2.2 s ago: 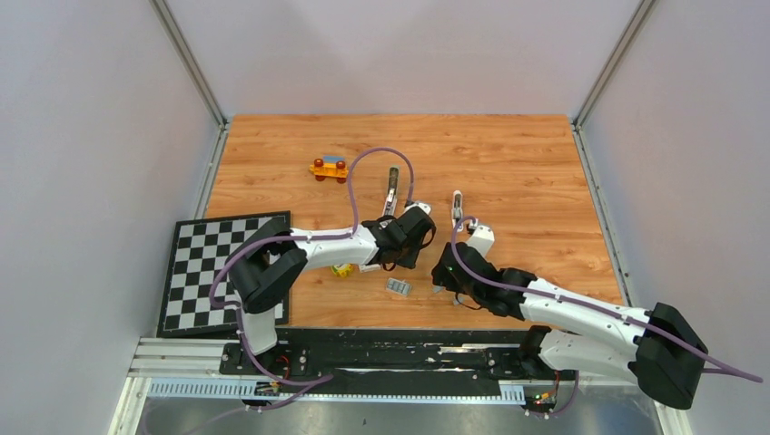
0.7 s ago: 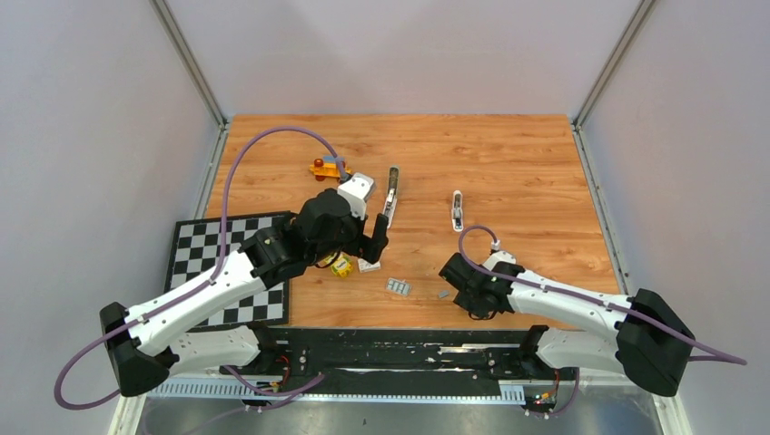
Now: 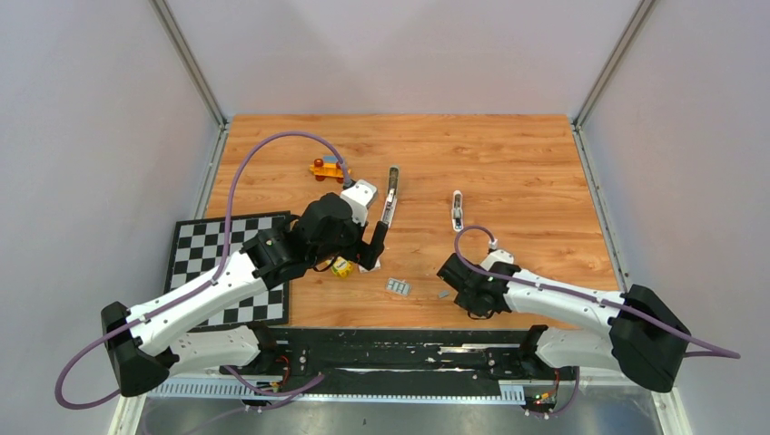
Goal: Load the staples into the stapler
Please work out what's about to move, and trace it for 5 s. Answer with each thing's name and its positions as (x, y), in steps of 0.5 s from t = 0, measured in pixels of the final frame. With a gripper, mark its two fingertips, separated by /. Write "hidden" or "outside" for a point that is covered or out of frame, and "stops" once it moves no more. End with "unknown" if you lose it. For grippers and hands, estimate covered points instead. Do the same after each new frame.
robot's left gripper: (350, 227)/(383, 246) (344, 223)/(378, 236) (348, 234)/(378, 243) (349, 238)/(377, 249) (349, 239)/(377, 250) (349, 239)/(377, 251) (348, 239)/(377, 251) (356, 244)/(383, 252) stops
robot's right gripper: (464, 300)/(470, 304) (464, 286)/(469, 287) (456, 275)/(465, 276) (457, 294)/(467, 296) (460, 299)/(469, 300) (464, 299)/(468, 300) (466, 274)/(469, 274) (464, 224)/(468, 224) (459, 221)/(462, 221) stops

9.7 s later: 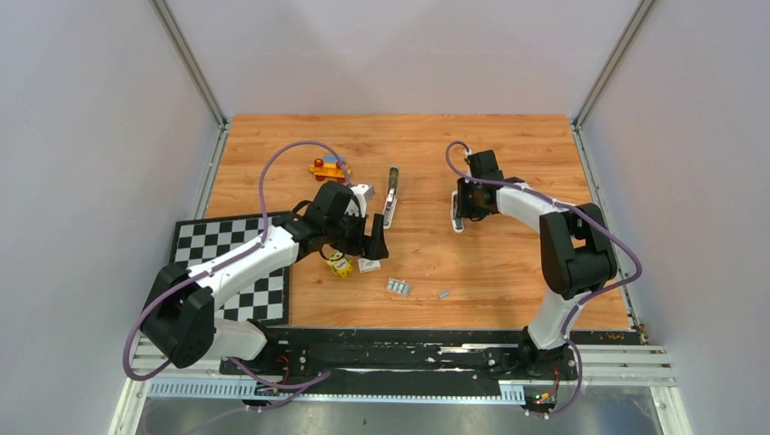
robot's left gripper: (362, 248)/(388, 254) (395, 224)/(414, 227) (439, 218)/(457, 221) (444, 217)/(458, 219) (448, 218)/(458, 220) (447, 217)/(457, 219) (444, 219)/(455, 221) (438, 214)/(452, 216) (445, 213)/(459, 215) (445, 222)/(455, 224) (445, 221)/(455, 223)
robot's right gripper: (458, 215)/(464, 215) (458, 197)/(468, 198) (454, 182)/(463, 184) (453, 188)/(461, 190) (454, 192)/(462, 194) (456, 204)/(462, 205) (458, 208)/(464, 209) (461, 210)/(467, 211) (459, 218)/(465, 220) stops

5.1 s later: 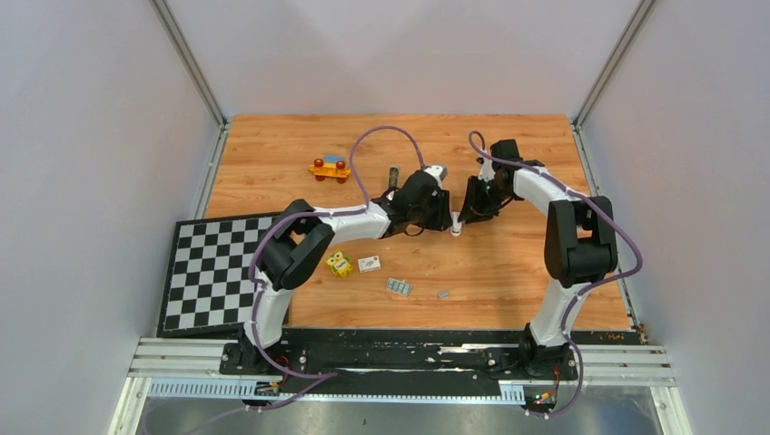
small silver staple strip: (444, 293) (444, 293) (444, 293) (444, 293) (444, 293) (443, 293) (442, 290) (440, 284) (440, 283) (439, 282) (433, 261)
robot's left gripper: (440, 219)/(451, 221) (376, 194)/(389, 193) (364, 214)/(376, 213) (371, 223)/(382, 222) (380, 222)/(390, 221) (379, 219)/(389, 218) (375, 213)/(387, 212) (368, 216)/(380, 215) (367, 218)/(379, 217) (366, 218)/(378, 217) (369, 211)/(380, 208)
robot's right gripper: (459, 220)/(465, 221) (451, 233)/(457, 234) (444, 276)/(450, 277) (444, 285)/(452, 290) (441, 289)/(449, 294) (441, 292)/(449, 297) (442, 285)/(446, 287) (438, 280)/(445, 281) (437, 280)/(442, 280) (438, 279)/(441, 279) (427, 249)/(431, 248)

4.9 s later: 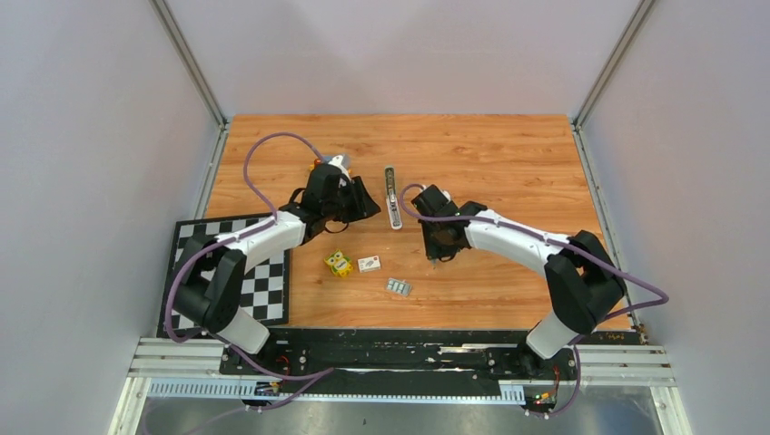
small silver staple strip: (433, 261) hidden hidden hidden hidden hidden hidden hidden hidden hidden (396, 215)
robot's right gripper: (431, 256)/(435, 256) (403, 217)/(406, 217) (394, 204)/(397, 203) (392, 205)/(395, 205) (392, 204)/(395, 204) (393, 205)/(396, 205) (394, 208)/(397, 207) stops

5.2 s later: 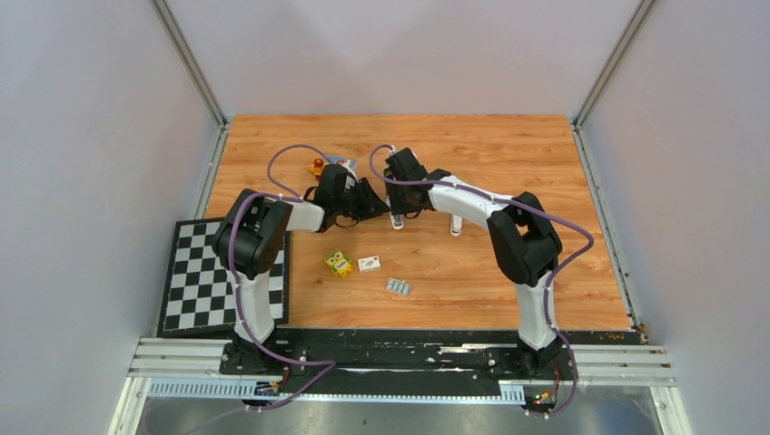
robot's right gripper: (394, 211)/(401, 210) (396, 205)/(403, 204) (391, 174)/(405, 173) (380, 166)/(393, 164) (375, 166)/(385, 165) (375, 164)/(386, 161) (378, 168)/(384, 167) (386, 173)/(391, 172) (388, 192)/(394, 190) (393, 205)/(399, 203) (394, 206)/(402, 206)

